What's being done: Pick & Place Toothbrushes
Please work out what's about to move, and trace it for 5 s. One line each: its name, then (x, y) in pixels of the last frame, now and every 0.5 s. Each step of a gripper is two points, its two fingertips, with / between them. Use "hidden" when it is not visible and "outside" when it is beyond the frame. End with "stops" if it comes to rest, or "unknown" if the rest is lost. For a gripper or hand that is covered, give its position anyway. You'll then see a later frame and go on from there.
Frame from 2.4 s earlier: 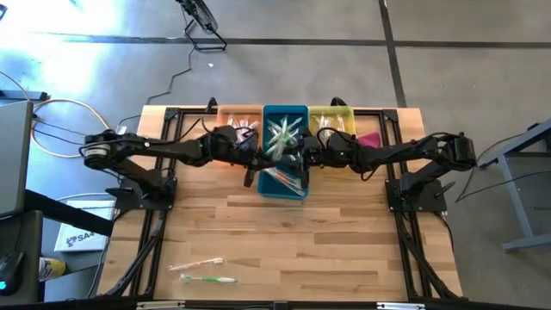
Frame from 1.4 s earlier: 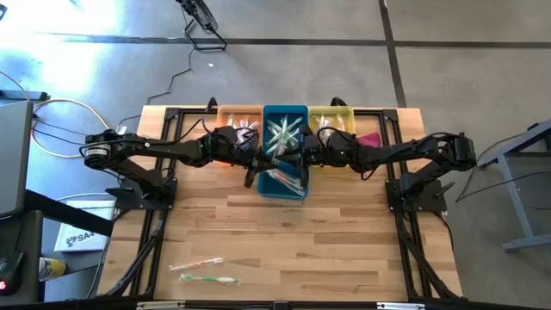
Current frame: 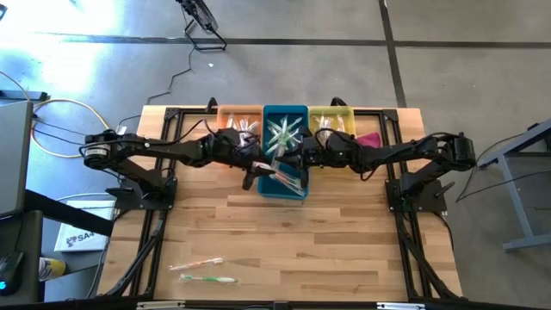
wrapped green toothbrush: (276, 159) (279, 152) (285, 142) (292, 131) (287, 130) (283, 132) stops
robot's left gripper: (277, 165)/(276, 173) (264, 158)/(264, 167) (250, 162)/(250, 170) (250, 162)/(250, 170) (250, 163)/(250, 171) (250, 165)/(249, 172) (250, 165)/(249, 172) (250, 167)/(250, 173) (249, 194)/(246, 200) (237, 213)/(236, 220) (229, 243)/(228, 249)
robot's right gripper: (276, 157)/(276, 156) (278, 151)/(278, 150) (288, 130)/(288, 129) (293, 129)/(294, 129) (289, 133)/(292, 131) (284, 133)/(291, 127) (280, 155)/(280, 153) (279, 153)/(279, 153) (279, 156)/(279, 156) (278, 159)/(278, 158) (277, 168)/(277, 167)

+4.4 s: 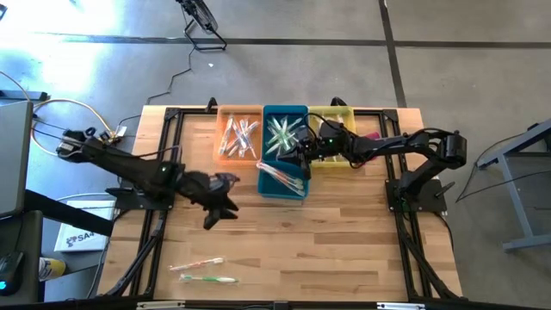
wrapped orange toothbrush: (196, 264) (196, 264) (196, 264) (196, 264) (195, 266) (195, 266) (195, 266) (199, 257) (215, 222) (244, 189) (263, 163)
robot's left gripper: (239, 210)/(239, 217) (228, 237)/(228, 243) (226, 259)/(226, 265) (211, 255)/(212, 261) (212, 255)/(213, 262) (208, 257)/(209, 264) (209, 258)/(209, 259) (217, 248)/(217, 248) (234, 218)/(234, 218) (252, 184)/(252, 184) (271, 153)/(271, 153)
robot's right gripper: (278, 158)/(278, 158) (277, 165)/(277, 164) (277, 178)/(277, 178) (276, 181)/(276, 181) (276, 181)/(276, 181) (276, 183)/(276, 183) (277, 191)/(277, 191) (281, 196)/(281, 196) (292, 190)/(292, 190) (289, 174)/(289, 174) (287, 155)/(287, 155)

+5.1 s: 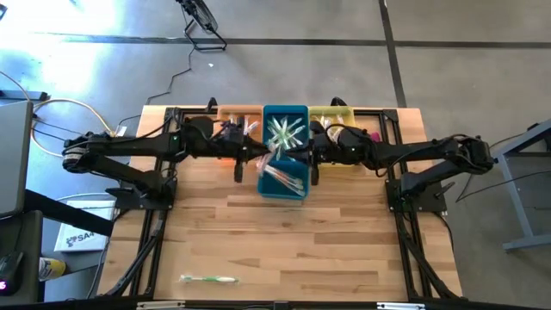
wrapped orange toothbrush: (266, 158) (272, 157) (277, 156) (283, 156) (285, 156) (286, 156) (285, 157) (284, 155) (286, 158) (287, 162) (280, 167)
robot's left gripper: (272, 150)/(272, 150) (277, 148)/(277, 148) (278, 148)/(278, 149) (287, 151)/(287, 151) (287, 151)/(287, 151) (287, 146)/(286, 151) (286, 144)/(286, 156) (266, 143)/(266, 155) (239, 154)/(238, 166) stops
robot's right gripper: (286, 153)/(286, 152) (280, 160)/(280, 150) (274, 164)/(273, 154) (274, 167)/(273, 158) (274, 164)/(274, 164) (274, 164)/(274, 164) (274, 165)/(274, 164) (274, 166)/(274, 165) (281, 161)/(281, 160) (287, 173)/(287, 172) (286, 178)/(288, 174)

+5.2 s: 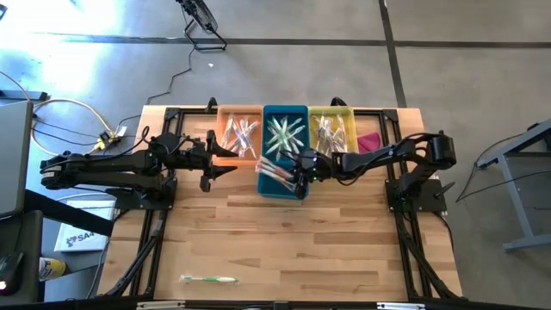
robot's left gripper: (239, 156)/(238, 167) (239, 156)/(238, 168) (239, 157)/(238, 168) (239, 157)/(238, 168) (239, 160)/(238, 170) (239, 167)/(237, 175) (243, 202)/(241, 213) (238, 225)/(238, 237) (231, 251)/(231, 263) (208, 266)/(209, 278) (213, 268)/(213, 280)
robot's right gripper: (286, 179)/(288, 172) (288, 173)/(289, 169) (297, 159)/(297, 159) (316, 162)/(316, 162) (324, 166)/(324, 166) (324, 160)/(324, 160) stops

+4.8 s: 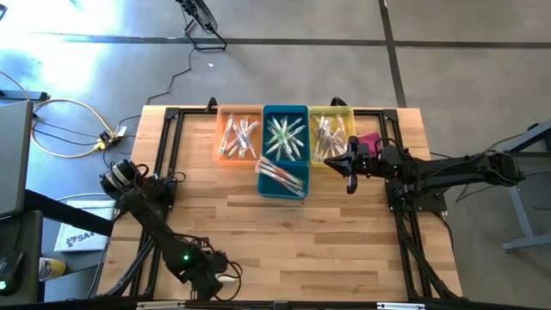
wrapped green toothbrush: (209, 279) (209, 279) (209, 279) (209, 279) (210, 278) (221, 259) (238, 215) (265, 155) (283, 118) (283, 126) (283, 130)
robot's left gripper: (206, 268)/(206, 280) (218, 268)/(218, 280) (221, 274)/(220, 286) (221, 275)/(220, 287) (219, 277)/(219, 279) (225, 256)/(225, 258) (244, 219)/(244, 221) (276, 148)/(276, 149) (290, 115)/(291, 116) (288, 122)/(289, 123) (286, 125)/(291, 128)
robot's right gripper: (324, 160)/(324, 160) (324, 161)/(324, 161) (324, 163)/(324, 163) (324, 165)/(324, 165) (324, 165)/(324, 165) (325, 164)/(325, 164) (329, 165)/(329, 165) (339, 163)/(339, 163) (338, 158)/(338, 158) stops

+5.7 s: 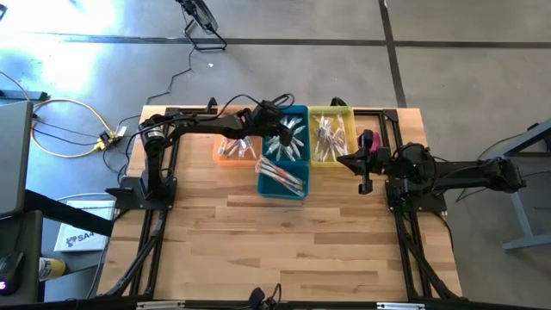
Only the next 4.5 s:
robot's left gripper: (285, 126)/(293, 131) (284, 127)/(292, 132) (289, 128)/(293, 131) (294, 131)/(295, 132) (288, 142)/(288, 143) (258, 154)/(258, 154) (229, 155)/(229, 155) (215, 158)/(215, 158) (207, 159)/(207, 159) (218, 166)/(218, 166)

